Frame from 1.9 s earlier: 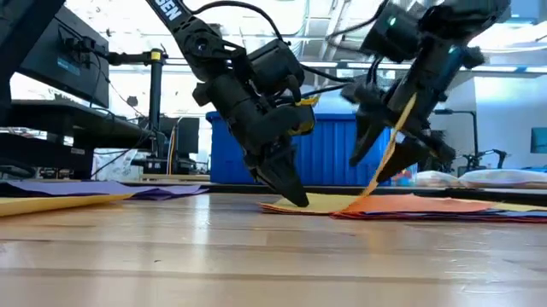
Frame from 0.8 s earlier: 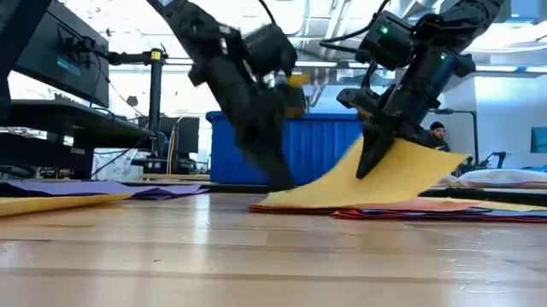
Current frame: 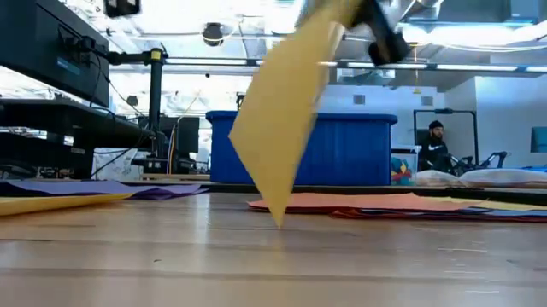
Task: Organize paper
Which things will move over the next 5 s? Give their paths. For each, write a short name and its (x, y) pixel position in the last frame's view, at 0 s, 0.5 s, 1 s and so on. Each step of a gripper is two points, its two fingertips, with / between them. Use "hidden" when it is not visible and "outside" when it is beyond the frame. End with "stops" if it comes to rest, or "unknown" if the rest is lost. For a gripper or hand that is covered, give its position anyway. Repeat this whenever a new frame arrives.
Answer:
yellow paper sheet: (285, 111) (68, 60) (40, 118) (31, 147) (34, 167) (26, 174) (25, 181) (15, 174) (38, 201) (22, 165) (43, 189)
right gripper: (335, 10)/(338, 12) outside outside outside outside (0, 175)/(0, 180) (0, 163)/(14, 193) (0, 162)/(0, 181) (19, 187)/(51, 210) (0, 143)/(0, 149) (27, 168)/(51, 188)

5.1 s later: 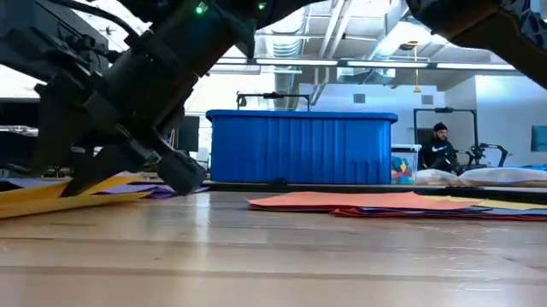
yellow paper sheet: (47, 194) (30, 171) (44, 189) (55, 203) stops
orange paper sheet: (364, 201) (364, 201) (364, 201) (364, 201) (364, 201) (364, 201) (364, 201) (364, 201) (364, 201) (364, 201) (351, 202)
stack of blue and red paper: (440, 213) (440, 213) (440, 213) (440, 213) (440, 213) (440, 213) (440, 213) (440, 213) (440, 213) (440, 213) (429, 214)
left gripper: outside outside outside outside outside outside outside outside (262, 128)/(256, 125) (297, 167)/(292, 165) (306, 202)/(301, 200)
right gripper: (32, 173)/(62, 196) (0, 145)/(19, 165) (32, 136)/(58, 156) (52, 138)/(81, 156) (24, 186)/(40, 196) (17, 214)/(27, 218) outside outside (405, 142)/(434, 162) (413, 181)/(446, 193) (407, 184)/(441, 198)

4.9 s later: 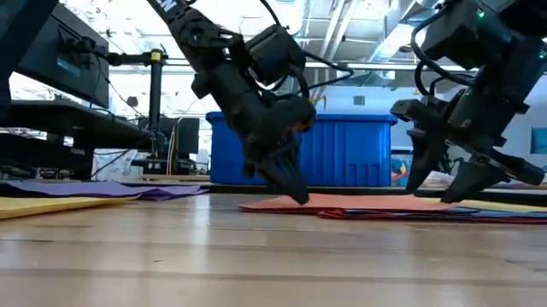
yellow paper sheet: (484, 205) (484, 205) (484, 205) (484, 205) (482, 206) (480, 207) (479, 208) (473, 212) (460, 222) (457, 223) (450, 225)
orange paper sheet: (352, 202) (349, 202) (349, 202) (355, 203) (303, 192) (288, 191) (284, 196) stops
stack of blue and red paper: (430, 214) (427, 214) (427, 214) (434, 214) (335, 204) (309, 203) (301, 202) stops
left gripper: (305, 203)/(300, 200) (316, 186)/(310, 184) (333, 153)/(328, 150) (358, 206)/(351, 205) (291, 199)/(287, 197) (284, 173)/(280, 171) (302, 129)/(297, 126) (308, 115)/(303, 113) (289, 111)/(284, 108) (366, 140)/(360, 137) (403, 210)/(396, 208)
right gripper: (409, 191)/(444, 201) (414, 173)/(442, 190) (437, 177)/(463, 184) (437, 179)/(467, 185) (438, 181)/(468, 186) (455, 195)/(482, 199) (459, 180)/(485, 195) (438, 147)/(466, 178) (418, 144)/(455, 185) (486, 173)/(516, 179) (505, 207)/(525, 207)

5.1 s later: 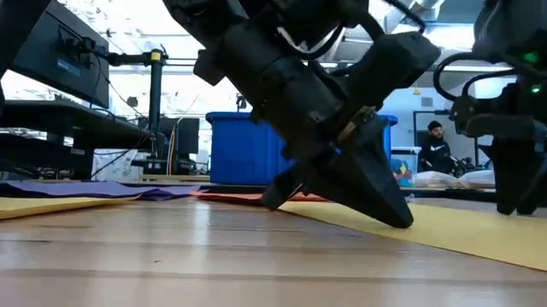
yellow paper sheet: (449, 225) (444, 226) (432, 229) (440, 225) (454, 217) (457, 201) (340, 149) (222, 98) (86, 76) (59, 109) (41, 135)
orange paper sheet: (284, 196) (284, 196) (284, 196) (284, 196) (284, 196) (284, 196) (285, 194) (286, 192) (295, 194) stops
left gripper: (408, 226)/(400, 224) (409, 227)/(401, 225) (363, 217)/(356, 216) (343, 223)/(336, 223) (346, 223)/(339, 222) (349, 223)/(341, 222) outside outside outside outside outside
right gripper: (505, 213)/(523, 214) outside (525, 204)/(532, 209) (510, 200)/(522, 204) (520, 177)/(528, 178) (491, 154)/(499, 153) (394, 100)/(401, 99) (298, 46)/(303, 45) outside outside outside

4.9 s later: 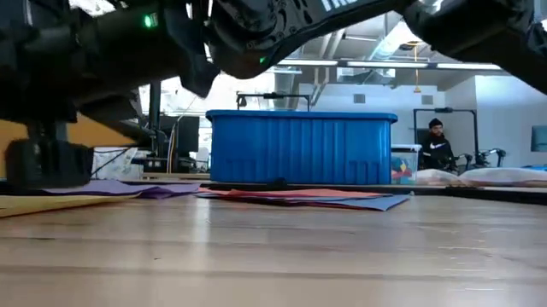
yellow paper sheet: (43, 138) (34, 131) (34, 153) (31, 146) (34, 166) (36, 169) (38, 188) (38, 189) (38, 184) (43, 188) (53, 201)
right gripper: outside outside outside outside outside outside (0, 128)/(0, 191) outside outside outside (10, 91)/(17, 204)

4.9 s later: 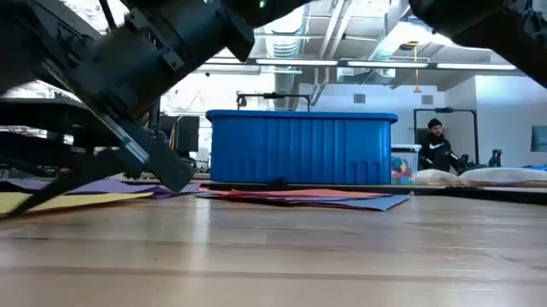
orange paper sheet: (295, 194) (295, 194) (295, 194) (295, 194) (295, 194) (295, 194) (295, 192) (273, 164) (352, 78) (384, 113) (417, 147)
right gripper: (0, 98)/(5, 217) (52, 63)/(65, 154) (105, 28)/(125, 91) (166, 79)/(185, 112) (230, 152)/(246, 154) (233, 177)/(250, 177) (234, 202)/(250, 196) (247, 121)/(250, 119) outside outside outside

